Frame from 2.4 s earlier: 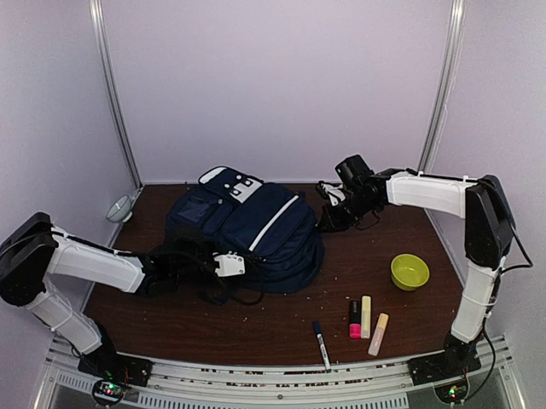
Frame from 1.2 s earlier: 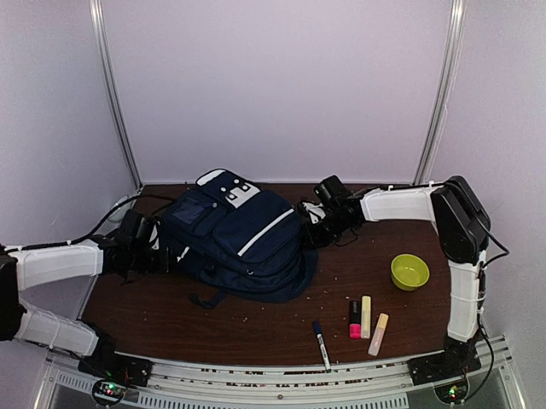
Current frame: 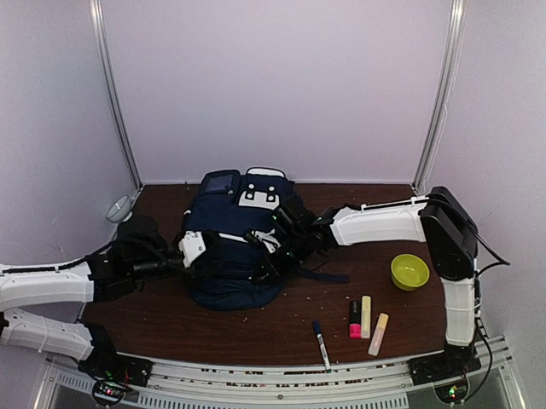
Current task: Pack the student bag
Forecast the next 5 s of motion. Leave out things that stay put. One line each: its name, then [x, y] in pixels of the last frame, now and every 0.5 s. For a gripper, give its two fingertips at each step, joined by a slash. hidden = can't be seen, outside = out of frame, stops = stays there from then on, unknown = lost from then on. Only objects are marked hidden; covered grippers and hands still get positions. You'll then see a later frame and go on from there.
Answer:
robot's left gripper: [220, 242]/[227, 260] [231, 267]/[232, 287] [235, 266]/[235, 267] [235, 262]/[235, 264] [238, 264]/[238, 266] [243, 256]/[245, 288] [182, 195]/[208, 204] [184, 219]/[209, 223] stops
robot's right gripper: [255, 282]/[255, 282] [257, 282]/[257, 282] [278, 271]/[278, 271] [298, 229]/[298, 229] [297, 218]/[297, 218] [315, 197]/[326, 196] [286, 240]/[298, 234] [282, 251]/[291, 246] [282, 253]/[288, 250] [283, 251]/[287, 249] [286, 249]/[286, 249]

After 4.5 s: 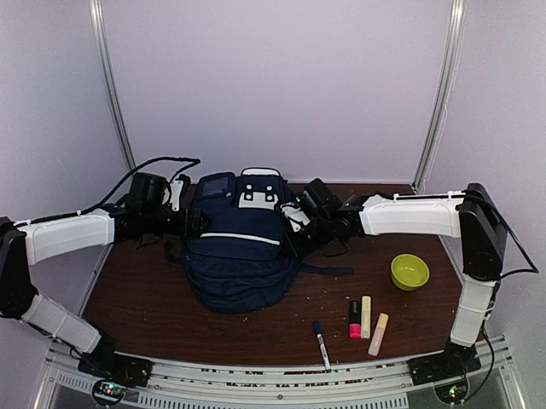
navy backpack: [241, 241] [241, 241] [241, 239] [241, 239] [253, 231] [259, 227] [257, 227] [252, 227] [248, 228] [232, 211] [231, 211]
robot's left gripper: [187, 220]/[211, 223] [187, 220]/[210, 224] [184, 222]/[208, 227] [187, 220]/[208, 226] [202, 213]/[218, 216] [232, 243]/[242, 255] [228, 183]/[239, 217] [252, 197]/[253, 214] [235, 199]/[236, 200] [222, 186]/[222, 187] [217, 185]/[218, 186]
robot's right gripper: [283, 251]/[287, 249] [286, 249]/[286, 249] [287, 248]/[289, 247] [287, 248]/[288, 247] [301, 214]/[302, 214] [297, 189]/[297, 188] [272, 198]/[272, 197] [267, 205]/[267, 204] [275, 203]/[275, 202] [289, 217]/[289, 216] [276, 248]/[277, 247]

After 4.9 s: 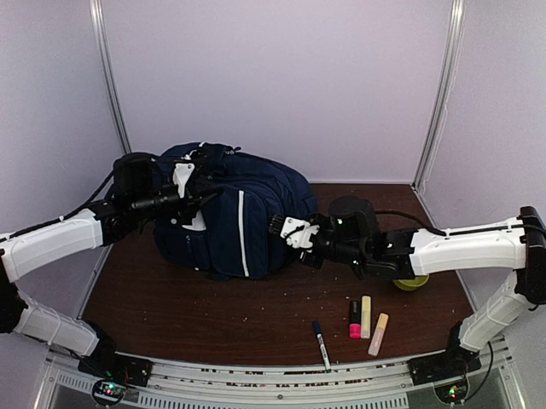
navy backpack: [232, 211] [227, 211] [218, 213] [221, 220] [225, 225] stops
robot's left gripper: [219, 187]/[220, 188] [214, 184]/[215, 185] [206, 178]/[207, 178] [192, 177]/[213, 185] [206, 216]/[220, 228] [224, 266]/[229, 273] [226, 284]/[233, 294] [225, 273]/[233, 282] [232, 273]/[232, 274] [220, 272]/[220, 273] [209, 264]/[209, 264]
robot's right gripper: [281, 237]/[281, 236] [269, 279]/[269, 279] [244, 279]/[244, 278] [245, 280]/[245, 280] [242, 284]/[246, 274] [261, 223]/[267, 224] [253, 219]/[259, 222] [251, 217]/[256, 219] [249, 215]/[255, 218] [241, 215]/[241, 215] [258, 212]/[258, 212]

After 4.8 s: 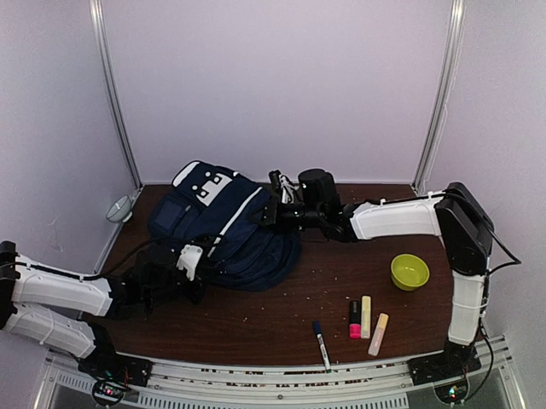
navy backpack: [226, 227] [232, 228] [238, 229] stops
white marker with blue cap: [322, 346] [322, 346] [322, 346] [322, 346] [322, 346] [322, 346] [322, 346] [322, 346] [328, 325] [270, 258] [242, 218]
robot's left gripper: [213, 269]/[213, 269] [202, 255]/[203, 256] [196, 253]/[197, 253] [185, 244]/[200, 254] [219, 222]/[240, 251] [239, 228]/[243, 233] [235, 224]/[236, 225] [232, 223]/[233, 224] [231, 222]/[232, 223] [227, 219]/[228, 220] [223, 218]/[224, 219]
robot's right gripper: [250, 215]/[251, 215] [260, 212]/[261, 213] [262, 211]/[262, 211] [262, 209]/[262, 209] [259, 204]/[266, 206] [282, 214]/[292, 214] [291, 312]/[310, 295] [312, 336]/[323, 323] [319, 321]/[320, 320] [255, 225]/[256, 225] [249, 200]/[249, 201]

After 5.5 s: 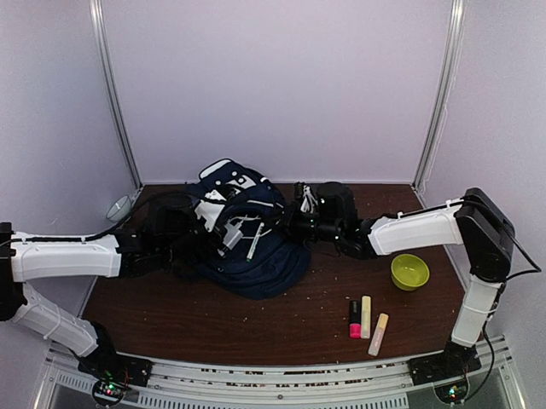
white marker with blue cap: [257, 237] [247, 243] [243, 250] [248, 224] [271, 220] [277, 219] [279, 217] [283, 215] stops
white charger with cable: [231, 237] [229, 237] [233, 237] [237, 238] [247, 238] [251, 238] [250, 235] [251, 232] stops
robot's left gripper: [226, 216]/[227, 217] [224, 213]/[226, 214] [229, 214]/[230, 215] [237, 223]/[238, 225] [252, 220]/[253, 221] [253, 217]/[254, 218] [249, 211]/[250, 212] [251, 208]/[252, 209] [254, 209]/[255, 209] stops
robot's right gripper: [263, 220]/[263, 221] [253, 228]/[254, 229] [242, 223]/[243, 225] [251, 199]/[253, 202] [263, 201]/[273, 207] [269, 206]/[271, 207] [258, 195]/[258, 195] [263, 186]/[266, 187] [273, 180]/[280, 184] [289, 209]/[300, 211] [289, 221]/[297, 222]

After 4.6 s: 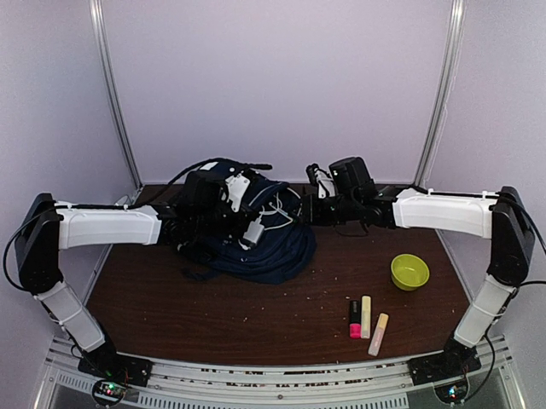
white marker with blue cap: [287, 215] [287, 215] [278, 211] [260, 213] hidden hidden hidden hidden hidden hidden hidden
peach highlighter: [378, 334] [378, 334] [378, 334] [378, 334] [378, 334] [378, 334] [378, 334] [377, 334] [376, 334] [388, 333] [391, 332]
white charger with cable: [253, 232] [253, 232] [251, 231] [244, 229] stops
robot's left gripper: [255, 212]/[256, 213] [255, 212]/[256, 213] [252, 210]/[253, 211] [246, 208]/[247, 209] [243, 209]/[244, 210] [244, 210]/[245, 210] stops
robot's right gripper: [289, 213]/[300, 215] [289, 223]/[296, 224] [281, 213]/[283, 213] [254, 206]/[256, 207] [254, 209]/[265, 211] [287, 196]/[300, 195] [362, 292]/[382, 287] [370, 314]/[390, 310] [362, 327]/[379, 325] [376, 326]/[395, 321] [387, 338]/[401, 334]

